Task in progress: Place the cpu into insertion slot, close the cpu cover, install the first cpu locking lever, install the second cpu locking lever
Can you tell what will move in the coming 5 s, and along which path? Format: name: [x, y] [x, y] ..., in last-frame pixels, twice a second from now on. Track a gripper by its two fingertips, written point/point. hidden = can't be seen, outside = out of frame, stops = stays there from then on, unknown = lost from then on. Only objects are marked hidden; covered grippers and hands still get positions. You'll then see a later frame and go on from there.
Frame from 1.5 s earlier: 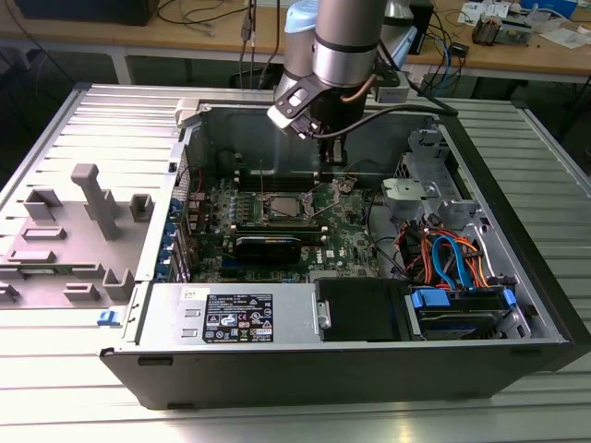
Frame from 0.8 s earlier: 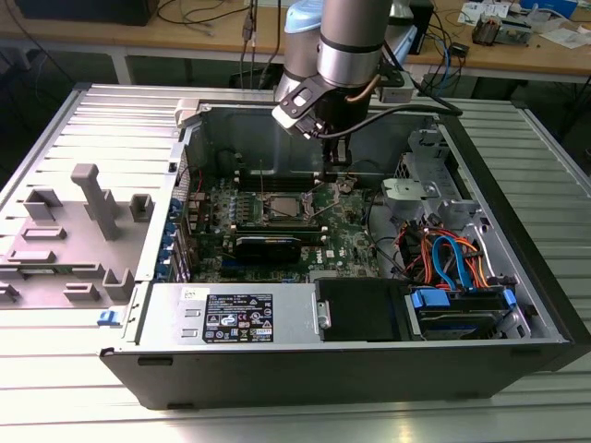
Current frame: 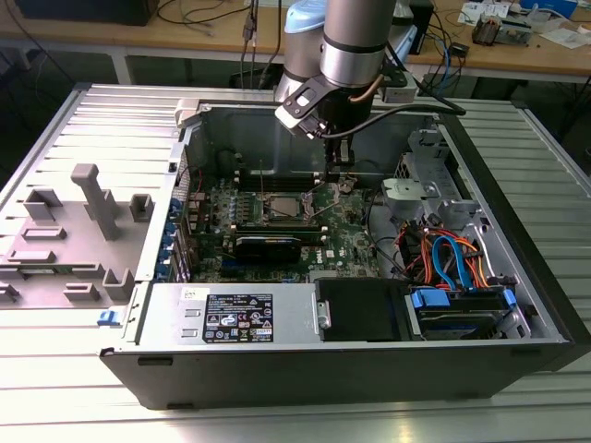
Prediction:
gripper: [330, 181]/[330, 181] [331, 181]/[331, 181] [332, 181]/[332, 181] [335, 181]/[335, 181] [339, 180]/[339, 180] [342, 180]/[342, 180] [343, 180]/[343, 180] [344, 180]/[344, 180] [344, 180]/[344, 180] [344, 180]/[344, 180] [348, 183]/[348, 182]

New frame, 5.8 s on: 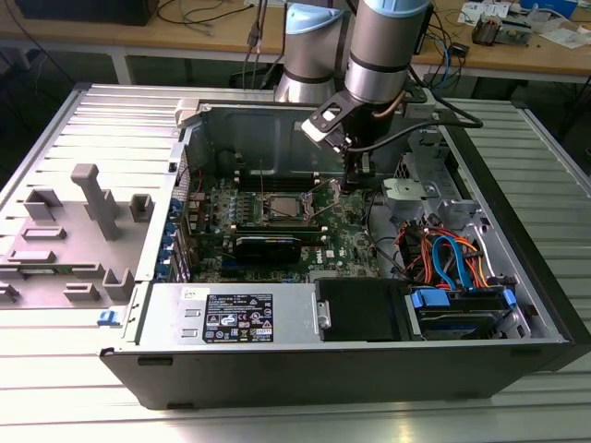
metal CPU socket cover: [322, 198] [321, 197] [319, 196] [316, 195] [314, 194] [314, 194] [314, 194] [312, 194] [302, 196] [289, 200] [287, 204]
gripper: [349, 188]/[348, 188] [345, 190]/[345, 190] [338, 190]/[338, 189] [331, 190]/[330, 189] [330, 190]/[329, 189] [329, 189]/[329, 189] [329, 189]/[329, 189] [326, 189]/[326, 189] [319, 189]/[319, 189] [312, 189]/[312, 189] [311, 189]/[311, 189]

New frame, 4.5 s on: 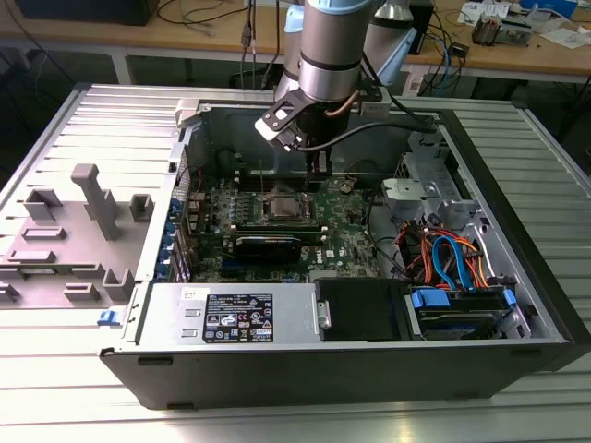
gripper: [312, 189]/[312, 189] [311, 189]/[311, 189] [311, 189]/[311, 189] [310, 189]/[310, 189] [307, 189]/[307, 189] [300, 191]/[300, 191] [291, 193]/[291, 193] [283, 194]/[283, 194] [277, 196]/[277, 196] [270, 199]/[270, 199] [269, 200]/[269, 200]

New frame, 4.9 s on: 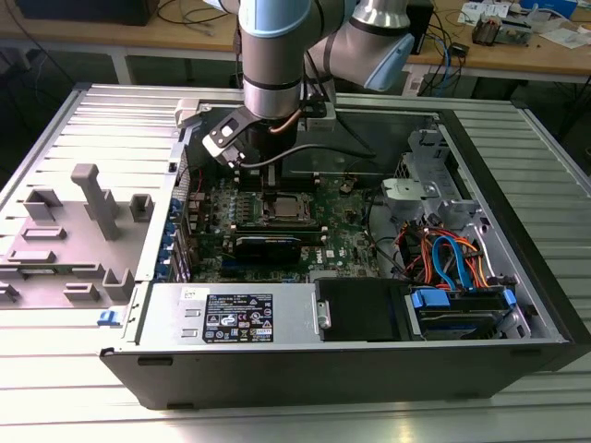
gripper: [269, 200]/[269, 200] [269, 200]/[269, 200] [268, 200]/[268, 200] [266, 201]/[266, 201] [266, 201]/[266, 201] [265, 202]/[265, 202] [265, 206]/[265, 206] [265, 206]/[265, 206] [265, 203]/[265, 202] [275, 203]/[275, 202] [283, 203]/[283, 203]

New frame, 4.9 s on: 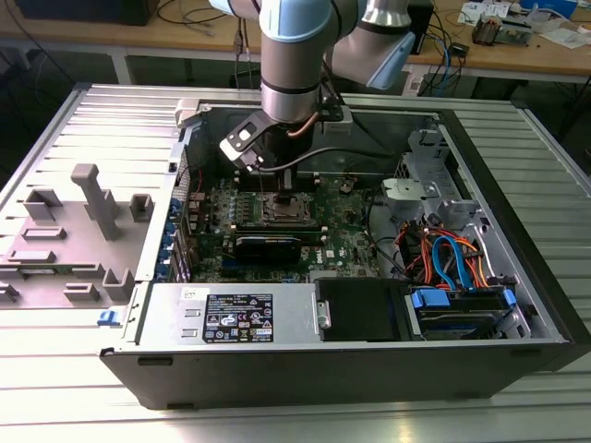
gripper: [282, 203]/[282, 203] [284, 203]/[284, 203] [284, 203]/[284, 203] [284, 203]/[284, 203] [284, 200]/[284, 199] [285, 192]/[285, 192] [285, 185]/[285, 185] [286, 179]/[286, 178] stops

